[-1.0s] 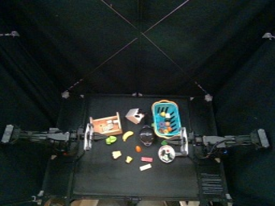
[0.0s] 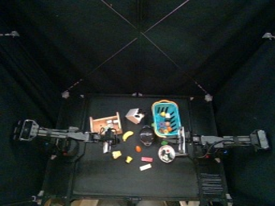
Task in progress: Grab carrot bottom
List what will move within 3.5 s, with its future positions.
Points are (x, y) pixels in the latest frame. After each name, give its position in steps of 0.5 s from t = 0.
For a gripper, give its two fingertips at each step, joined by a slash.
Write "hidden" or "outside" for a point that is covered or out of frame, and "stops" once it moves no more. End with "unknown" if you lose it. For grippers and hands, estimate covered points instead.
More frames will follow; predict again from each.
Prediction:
orange toy carrot bottom: (138, 149) (138, 149) (138, 149) (138, 149) (138, 149) (138, 148) (138, 145) (138, 143)
left gripper: (119, 140)/(119, 142) (131, 141)/(128, 151) (137, 144)/(135, 154) (138, 145)/(136, 153) (138, 146)/(137, 152) (138, 146)/(138, 151) (138, 143)/(137, 148) (138, 141)/(136, 145)
right gripper: (163, 140)/(163, 139) (162, 140)/(162, 139) (162, 140)/(162, 139) (162, 141)/(162, 139) (162, 141)/(162, 140) (162, 139)/(162, 138) (163, 135)/(163, 133) (163, 130)/(164, 129)

